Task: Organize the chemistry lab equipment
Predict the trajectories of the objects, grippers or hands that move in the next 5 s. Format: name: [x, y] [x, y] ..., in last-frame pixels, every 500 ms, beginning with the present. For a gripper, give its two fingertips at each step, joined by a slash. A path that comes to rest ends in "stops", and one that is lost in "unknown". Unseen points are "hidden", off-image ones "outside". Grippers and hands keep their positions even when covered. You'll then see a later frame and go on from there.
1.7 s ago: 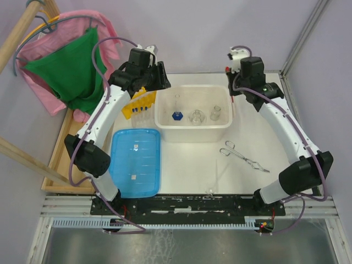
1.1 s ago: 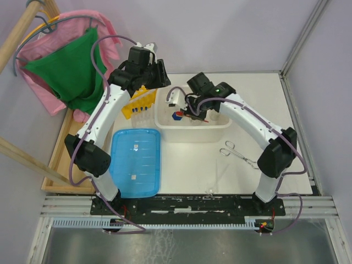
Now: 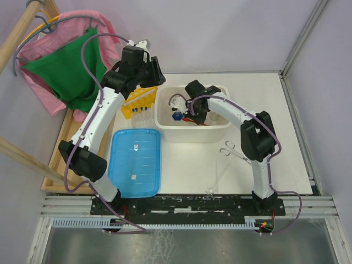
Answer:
metal crucible tongs: [242, 157] [242, 157] [242, 157] [242, 157] [242, 157] [242, 157] [242, 157] [242, 156] [243, 156] [253, 141] [255, 138]
robot's left gripper: [156, 81]/[165, 80] [155, 81]/[164, 80] [155, 84]/[164, 82] [154, 84]/[163, 82] [155, 83]/[164, 81] [156, 84]/[165, 82] [156, 91]/[164, 90] [153, 97]/[161, 96] stops
robot's right gripper: [197, 123]/[197, 123] [198, 128]/[198, 128] [198, 130]/[198, 129] [198, 128]/[199, 126] [225, 88]/[233, 83] [252, 140]/[263, 143] [242, 153]/[248, 156] [239, 157]/[239, 157] [239, 161]/[239, 161] [253, 145]/[253, 145] [243, 134]/[246, 136]

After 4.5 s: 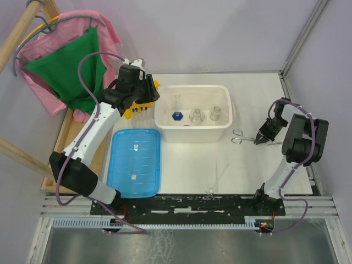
robot's left gripper: [150, 97]/[158, 95] [150, 95]/[159, 94] [155, 93]/[164, 91] [156, 95]/[164, 93] [155, 99]/[163, 97] [154, 103]/[161, 101] [154, 104]/[161, 102] [154, 99]/[162, 97] [157, 92]/[165, 90] [151, 81]/[159, 79] [149, 82]/[158, 80]
robot's right gripper: [255, 143]/[256, 143] [238, 135]/[242, 137] [235, 162]/[241, 164] [223, 167]/[228, 169] [218, 169]/[224, 173] [221, 174]/[226, 176] [222, 174]/[222, 174] [243, 145]/[243, 145] [228, 97]/[228, 97] [197, 105]/[197, 105] [190, 123]/[190, 123]

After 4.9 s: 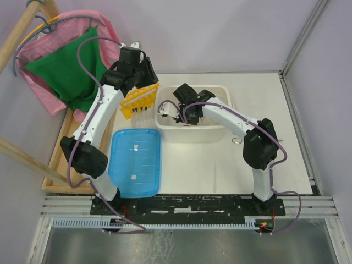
robot's left gripper: [149, 82]/[157, 79] [148, 84]/[156, 81] [146, 84]/[154, 81] [147, 85]/[155, 83] [147, 85]/[155, 83] [149, 87]/[157, 85] [149, 86]/[157, 84] [151, 88]/[158, 86] [150, 91]/[158, 88] stops
robot's right gripper: [191, 122]/[191, 122] [190, 128]/[190, 128] [192, 127]/[192, 127] [193, 132]/[194, 129] [194, 129]/[197, 123] [206, 105]/[211, 99] [229, 145]/[236, 144] [221, 169]/[227, 168] [208, 175]/[214, 173] [212, 174]/[219, 173] [213, 174]/[213, 174]

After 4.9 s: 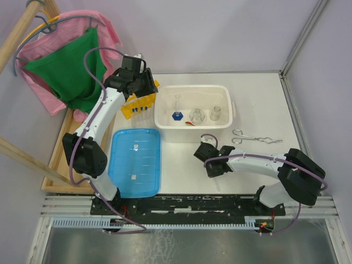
robot's left gripper: [149, 93]/[157, 91] [149, 93]/[157, 91] [150, 88]/[158, 85] [150, 84]/[158, 81] [151, 85]/[159, 82] [151, 85]/[158, 83] [150, 86]/[157, 84] [150, 87]/[157, 84] [150, 87]/[158, 84] [151, 86]/[158, 84] [200, 83]/[208, 86]
robot's right gripper: [213, 174]/[214, 174] [208, 173]/[208, 173] [200, 136]/[200, 136] [196, 102]/[196, 102] [190, 115]/[190, 115] [193, 125]/[193, 125] [194, 131]/[195, 129] [194, 133]/[196, 127] [196, 117]/[200, 110] [263, 89]/[272, 90] [276, 135]/[282, 142]

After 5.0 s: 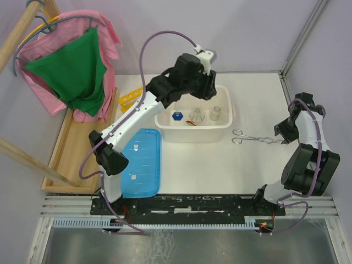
metal crucible tongs: [255, 138] [255, 138] [255, 138] [254, 140] [253, 142] [253, 143] [255, 138] [258, 135] [259, 128] [258, 129] [257, 130]
robot's left gripper: [207, 89]/[215, 92] [230, 115]/[237, 122] [231, 119]/[237, 127] [227, 121]/[234, 129] [228, 121]/[234, 129] [226, 122]/[232, 130] [226, 123]/[233, 131] [232, 126]/[239, 135] [244, 123]/[252, 133] [248, 127]/[256, 137] [251, 127]/[259, 136]
robot's right gripper: [276, 136]/[282, 143] [283, 138]/[287, 145] [279, 140]/[283, 146] [280, 141]/[283, 145] [278, 139]/[281, 143] [276, 139]/[276, 139] [284, 130]/[284, 130] [286, 125]/[286, 125] [288, 112]/[288, 112] [284, 113]/[284, 113] [281, 113]/[281, 113]

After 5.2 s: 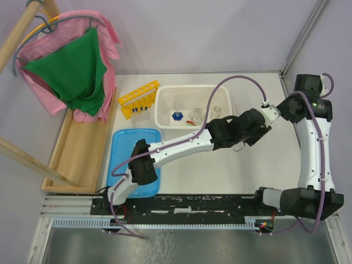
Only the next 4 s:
metal crucible tongs: [256, 131] [256, 133] [255, 134] [253, 135] [234, 119] [201, 91] [189, 93] [193, 108] [194, 114]
robot's left gripper: [252, 128]/[258, 136] [252, 131]/[257, 137] [254, 132]/[257, 134] [252, 132]/[255, 134] [247, 131]/[249, 134] [214, 92]/[217, 93] [196, 97]/[198, 100] [194, 107]/[196, 110] [195, 114]/[196, 117]
robot's right gripper: [280, 112]/[280, 112] [281, 114]/[281, 114] [280, 115]/[280, 115] [276, 113]/[279, 116] [282, 111]/[288, 117] [288, 107]/[293, 113] [275, 104]/[280, 108] [269, 102]/[273, 105] [266, 101]/[270, 104]

